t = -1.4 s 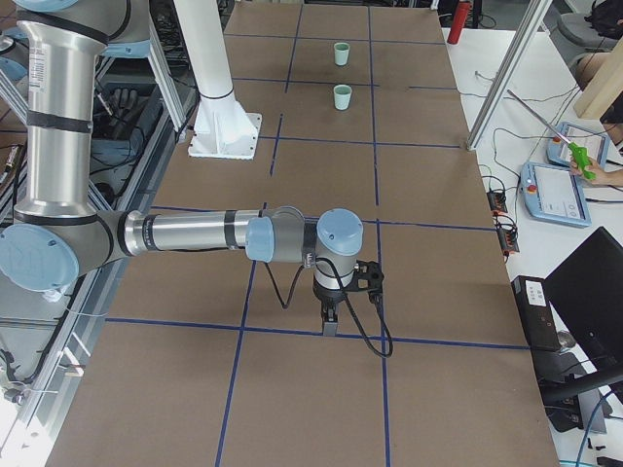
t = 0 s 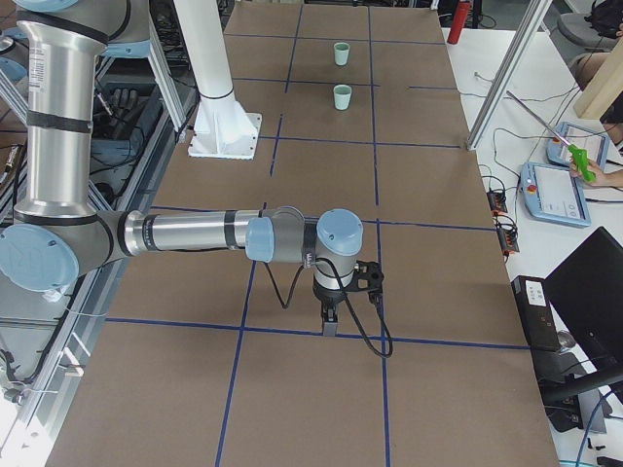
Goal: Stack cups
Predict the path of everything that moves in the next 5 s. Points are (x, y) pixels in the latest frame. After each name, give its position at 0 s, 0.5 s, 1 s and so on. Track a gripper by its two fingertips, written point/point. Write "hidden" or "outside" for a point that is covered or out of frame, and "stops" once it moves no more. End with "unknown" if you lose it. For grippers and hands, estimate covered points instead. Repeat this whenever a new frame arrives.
pale green cup: (342, 54) (342, 54) (342, 54) (342, 54) (342, 54) (342, 53) (341, 44) (341, 38) (347, 45) (346, 58) (345, 73)
right gripper: outside outside outside (344, 47)/(344, 42) (343, 48)/(343, 44) (341, 48)/(341, 44) (340, 38)/(340, 35) (340, 32)/(340, 29) (346, 38)/(346, 35) (345, 52)/(345, 49) (344, 67)/(344, 64)

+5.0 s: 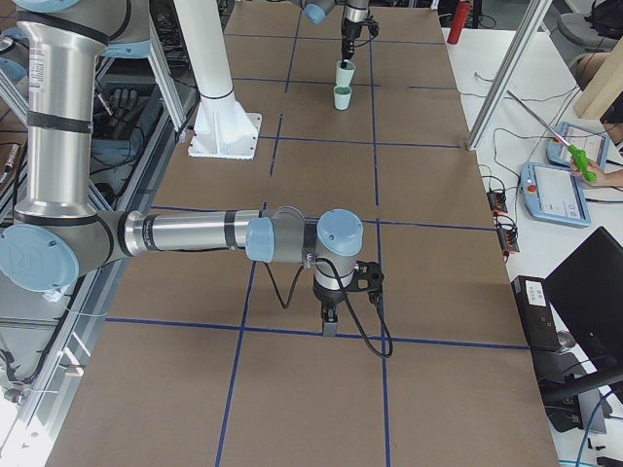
pale green cup: (345, 74) (344, 84) (343, 93) stops
right gripper: (344, 68)/(344, 65) (344, 71)/(345, 67) (345, 72)/(346, 67) (353, 62)/(353, 57) (360, 49)/(360, 44) (366, 21)/(366, 17) outside outside outside outside outside

